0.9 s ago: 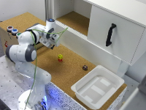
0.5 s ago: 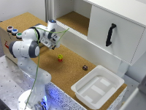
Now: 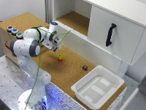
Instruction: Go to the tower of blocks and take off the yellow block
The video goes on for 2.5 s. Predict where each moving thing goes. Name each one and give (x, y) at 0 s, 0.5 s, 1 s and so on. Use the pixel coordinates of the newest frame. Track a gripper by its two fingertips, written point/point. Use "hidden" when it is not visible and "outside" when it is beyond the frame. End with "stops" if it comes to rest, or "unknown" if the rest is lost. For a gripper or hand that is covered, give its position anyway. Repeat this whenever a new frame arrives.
yellow block: (60, 57) (60, 57) (65, 61) stops
gripper: (53, 48)/(53, 48) (56, 52)/(56, 52) (62, 56)/(62, 56) (66, 57)/(66, 57) (62, 54)/(62, 53) (60, 53)/(55, 49)

